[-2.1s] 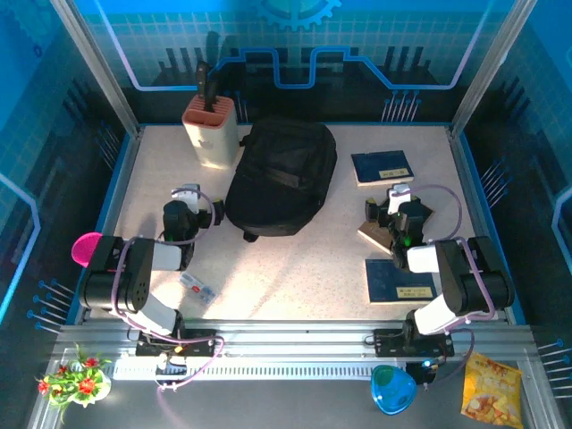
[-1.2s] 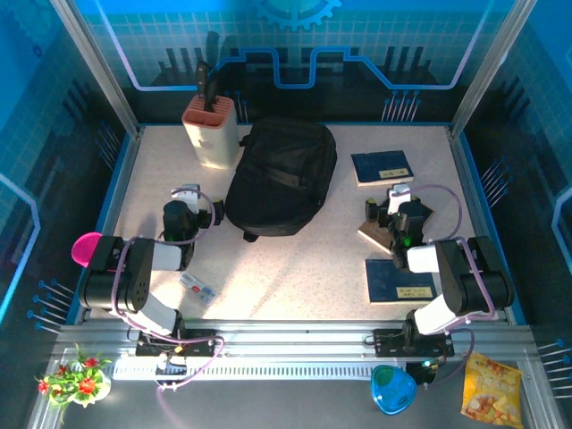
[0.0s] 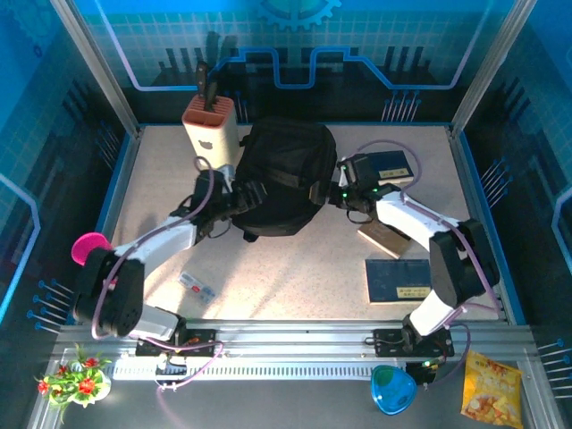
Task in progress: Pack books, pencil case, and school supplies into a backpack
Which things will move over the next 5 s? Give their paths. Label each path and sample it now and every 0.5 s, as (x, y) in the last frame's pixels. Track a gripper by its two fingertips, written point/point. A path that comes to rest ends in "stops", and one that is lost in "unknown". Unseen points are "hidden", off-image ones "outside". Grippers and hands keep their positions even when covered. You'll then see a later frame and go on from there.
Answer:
black backpack: (282, 177) (282, 180) (276, 190) stops
left gripper: (262, 185)/(265, 197) (273, 209)/(273, 223) (268, 214)/(267, 228) (290, 206)/(283, 222) (301, 218)/(289, 230) (303, 215)/(293, 225) (303, 214)/(293, 224) (300, 214)/(290, 227) (301, 214)/(292, 228) (305, 212)/(296, 226) (304, 212)/(297, 223)
right gripper: (311, 189)/(318, 203) (294, 212)/(302, 223) (288, 223)/(296, 231) (313, 197)/(323, 208) (312, 202)/(329, 213) (315, 202)/(329, 213) (316, 202)/(329, 213) (316, 203)/(329, 213) (316, 206)/(328, 216) (316, 211)/(325, 221) (313, 214)/(318, 221)

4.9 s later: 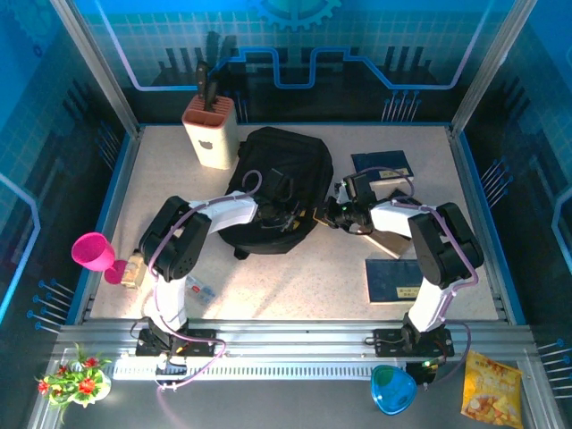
left gripper: (305, 212)/(297, 224) (303, 214)/(299, 220) (301, 217)/(298, 221) (299, 220)/(296, 224) (289, 225)/(287, 231) (291, 221)/(289, 227) (305, 209)/(302, 214) (310, 205)/(307, 209) (308, 205)/(305, 210) (302, 214)/(300, 218) (290, 223)/(289, 227)
right gripper: (314, 214)/(319, 221) (311, 214)/(315, 220) (313, 210)/(316, 215) (315, 204)/(318, 208) (316, 199)/(318, 204) stops

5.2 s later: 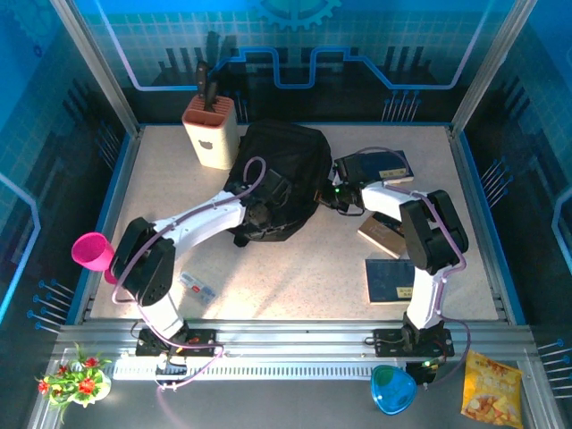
black backpack: (276, 181) (276, 179) (277, 179) (281, 178) (284, 177) (297, 176) stops
left gripper: (284, 225)/(282, 229) (268, 226)/(267, 230) (268, 227)/(267, 231) (262, 226)/(261, 230) (256, 225)/(256, 229) (298, 224)/(298, 228) (312, 229)/(311, 232) (304, 230)/(303, 234) (297, 230)/(296, 233) stops
right gripper: (315, 196)/(317, 200) (313, 192)/(321, 199) (296, 213)/(315, 231) (305, 210)/(316, 222) (315, 208)/(318, 214) (326, 198)/(344, 215) (327, 217)/(342, 232) (329, 220)/(335, 226) (329, 219)/(333, 224) (323, 216)/(334, 228) (311, 217)/(326, 236)

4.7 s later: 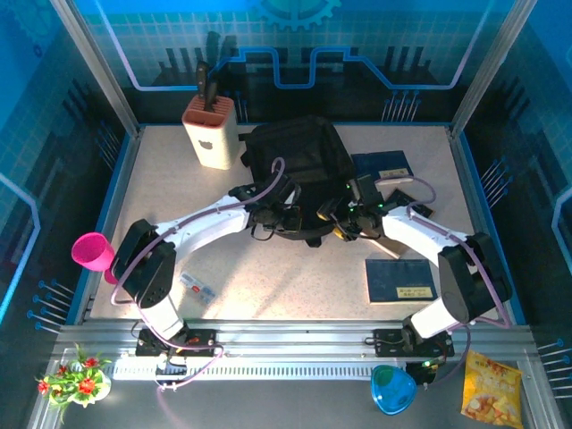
left gripper: (299, 224)/(299, 229) (298, 230)/(297, 233) (296, 233)/(295, 237) (292, 229)/(291, 233) (290, 226)/(290, 229) (286, 227)/(285, 231) (272, 214)/(272, 218) (258, 194)/(257, 200) (245, 183)/(246, 198) (245, 189)/(246, 204) (259, 189)/(259, 204)
right gripper: (318, 214)/(335, 231) (306, 220)/(319, 238) (310, 224)/(315, 232) (310, 221)/(315, 228) (311, 218)/(315, 224) (313, 218)/(317, 225) (315, 218)/(319, 224) (311, 215)/(315, 222) (289, 218)/(299, 225) (282, 211)/(305, 223) (331, 202)/(350, 209)

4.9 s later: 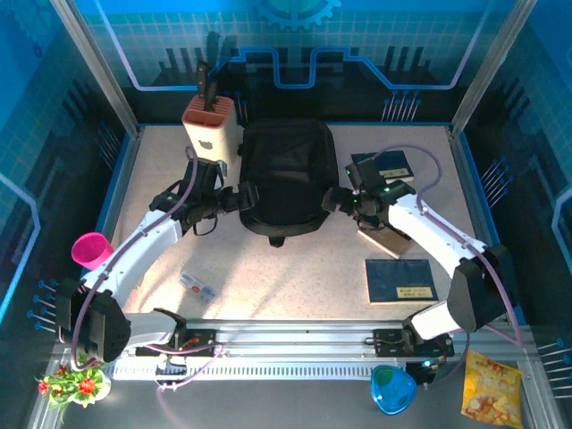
brown and black book: (396, 223) (396, 223) (386, 220) (378, 218) (377, 218) (377, 218) (376, 218) (377, 218) (379, 218) (373, 217) (362, 216)
left gripper: (256, 189)/(256, 205) (269, 189)/(269, 204) (295, 188)/(293, 203) (325, 189)/(321, 204) (364, 195)/(356, 211) (365, 204)/(354, 217) (366, 214)/(351, 222) (366, 218)/(351, 225) (368, 217)/(356, 222) (363, 216)/(353, 221) (354, 217)/(342, 222)
right gripper: (324, 204)/(340, 210) (352, 196)/(378, 206) (346, 196)/(371, 205) (349, 197)/(372, 208) (383, 205)/(402, 220) (385, 211)/(402, 225) (387, 218)/(401, 230) (390, 220)/(401, 230) (391, 220)/(401, 229) (385, 219)/(394, 228) (374, 218)/(382, 226)

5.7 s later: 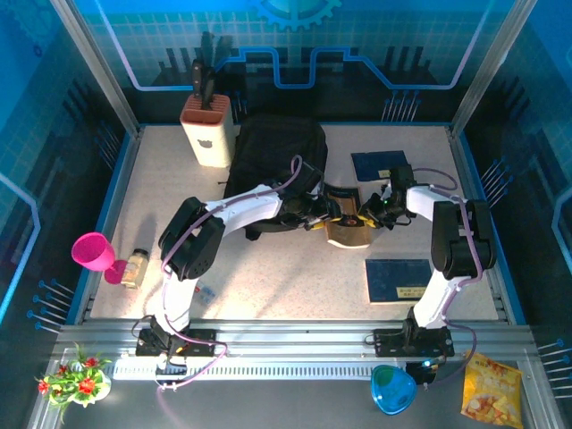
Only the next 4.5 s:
brown and black book: (347, 215) (340, 217) (338, 217) (340, 217) (345, 215) (343, 189) (312, 155) (300, 144) stops
left gripper: (341, 218)/(327, 224) (341, 219)/(321, 226) (339, 221)/(318, 228) (335, 221)/(319, 229) (337, 223)/(327, 227) (336, 198)/(331, 202) (310, 165)/(305, 172) (300, 154)/(296, 162) stops
right gripper: (358, 216)/(366, 223) (355, 217)/(364, 224) (354, 217)/(363, 224) (355, 217)/(363, 224) (359, 220)/(368, 228) (366, 198)/(377, 218) (339, 172)/(344, 197) (323, 160)/(324, 184) (317, 160)/(318, 176) (316, 159)/(316, 171)

